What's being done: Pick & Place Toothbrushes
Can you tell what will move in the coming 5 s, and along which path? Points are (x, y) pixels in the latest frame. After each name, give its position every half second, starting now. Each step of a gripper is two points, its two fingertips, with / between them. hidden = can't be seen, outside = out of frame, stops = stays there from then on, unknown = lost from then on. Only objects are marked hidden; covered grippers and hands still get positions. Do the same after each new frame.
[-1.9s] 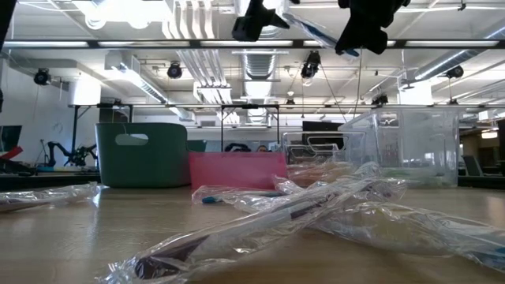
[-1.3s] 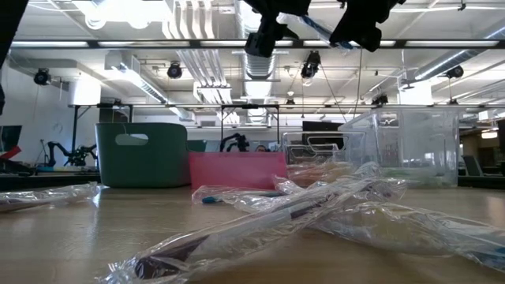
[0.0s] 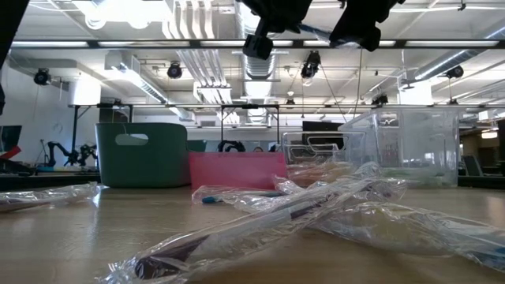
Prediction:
wrapped blue toothbrush: (316, 32) (316, 33) (286, 45) (244, 76) (233, 116) (235, 140) (238, 142) hidden hidden hidden hidden
robot's left gripper: (297, 27)/(296, 29) (296, 29)/(295, 31) (276, 53)/(275, 54) (230, 86)/(229, 87) (225, 117)/(223, 117) (229, 140)/(227, 141) (234, 140)/(230, 142) (243, 135)/(228, 142) (236, 125)/(221, 135) (236, 101)/(224, 112) (227, 54)/(218, 66)
robot's right gripper: (331, 42)/(332, 45) (340, 21)/(341, 34) (363, 13)/(365, 28) (371, 17)/(374, 27) (370, 20)/(374, 30) (370, 20)/(374, 30) (369, 23)/(372, 31) (367, 27)/(370, 33) (365, 31)/(367, 34) (364, 34)/(365, 35) (364, 35)/(364, 37)

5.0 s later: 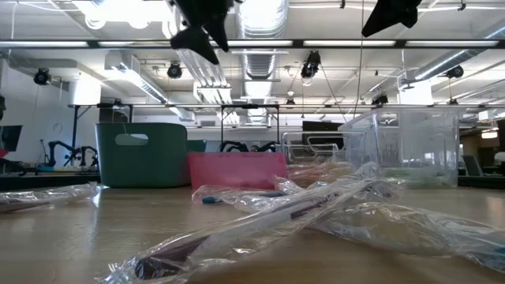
robot's left gripper: (225, 51)/(216, 63) (179, 31)/(165, 38) (165, 37)/(160, 33) (122, 51)/(144, 42) (100, 50)/(104, 42) (126, 77)/(84, 79) (127, 109)/(78, 111) (109, 110)/(56, 111) (16, 92)/(27, 79) (7, 127)/(54, 116) outside/(19, 173)
robot's right gripper: (363, 35)/(364, 37) (363, 35)/(365, 38) (357, 29)/(358, 33) (355, 31)/(356, 33) (358, 41)/(359, 42) (353, 36)/(353, 36) (346, 28)/(346, 29) (345, 27)/(347, 29) (341, 22)/(344, 25) (344, 28)/(346, 29) (345, 30)/(348, 31)

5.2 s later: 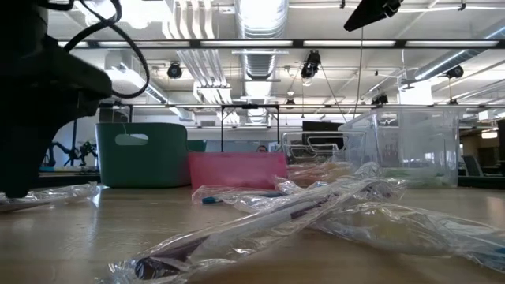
wrapped purple toothbrush: (33, 198) (19, 197) (66, 159) (113, 121) (153, 86) (171, 67) (188, 48) (185, 77) (176, 114) hidden hidden
robot's left gripper: outside/(16, 190) outside outside (60, 159)/(62, 158) (182, 71)/(183, 70) (208, 30)/(207, 30) (195, 39)/(194, 40) (182, 86)/(180, 86) (174, 114)/(173, 114) (160, 137)/(158, 137) (154, 153)/(151, 154)
robot's right gripper: (345, 29)/(348, 31) (346, 30)/(347, 31) (346, 30)/(347, 30) (346, 30)/(347, 30) (346, 29)/(347, 30) (346, 30)/(346, 29) (346, 30)/(346, 30) (346, 30)/(347, 30) (346, 31)/(347, 31) (346, 32)/(347, 32) (348, 42)/(349, 42)

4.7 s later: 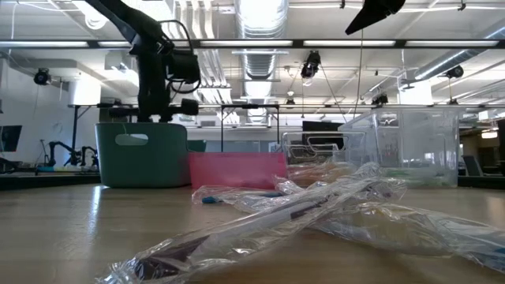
robot's left gripper: (156, 146)/(154, 146) (159, 155)/(153, 156) (167, 147)/(155, 149) (192, 94)/(187, 98) (212, 55)/(215, 52) (225, 11)/(226, 10) (224, 20)/(226, 17) (204, 38)/(204, 30) (204, 37)/(204, 29) (201, 50)/(202, 41) (200, 73)/(199, 63)
robot's right gripper: (347, 34)/(347, 34) (348, 44)/(349, 44) (348, 44)/(348, 43) (336, 23)/(337, 23) (328, 11)/(329, 11) outside outside outside outside outside (457, 27)/(457, 27)

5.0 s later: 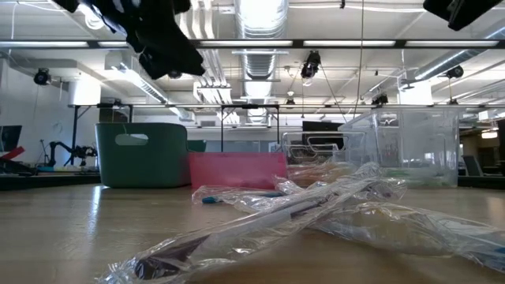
wrapped orange toothbrush: (335, 216) (335, 216) (337, 217) (339, 218) (341, 219) (336, 213) (288, 194) (258, 162) (286, 90) (303, 61) (317, 43)
wrapped purple and white toothbrush: (256, 227) (256, 227) (256, 227) (256, 227) (256, 227) (257, 222) (247, 194) (227, 193) stops
wrapped teal and white toothbrush: (296, 194) (296, 194) (296, 194) (296, 194) (296, 194) (298, 195) (327, 182) (344, 184) stops
robot's left gripper: (200, 73)/(199, 63) (235, 78)/(221, 79) (271, 108)/(250, 118) (262, 161)/(232, 177) (264, 210)/(237, 222) (238, 216)/(232, 218) (232, 159)/(231, 159) (217, 122)/(217, 122) (242, 62)/(242, 62) (261, 55)/(261, 55) (264, 56)/(264, 56)
robot's right gripper: (457, 27)/(457, 27) (452, 26)/(452, 26) (454, 30)/(454, 30) (455, 31)/(455, 31) (456, 30)/(456, 30) (459, 28)/(459, 28) (458, 28)/(458, 28) (453, 30)/(453, 30) (453, 30)/(453, 30) (457, 31)/(457, 31) (413, 2)/(413, 2)

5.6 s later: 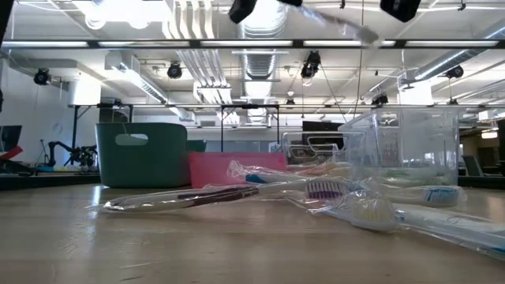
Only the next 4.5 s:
wrapped orange toothbrush: (333, 22) (341, 3) (343, 6) (342, 21) (338, 44) (321, 84) (312, 119) (313, 146) (314, 157) (316, 168)
robot's left gripper: (295, 6)/(295, 6) outside outside outside (281, 13)/(278, 20) (257, 52)/(252, 54) (236, 26)/(234, 26) (218, 19)/(216, 19) stops
robot's right gripper: outside outside/(351, 16) (338, 2)/(336, 20) (335, 12)/(335, 14) (336, 31)/(336, 31) (314, 84)/(314, 84) (307, 118)/(307, 118) (306, 139)/(306, 139) (307, 145)/(308, 145) (303, 135)/(311, 138)

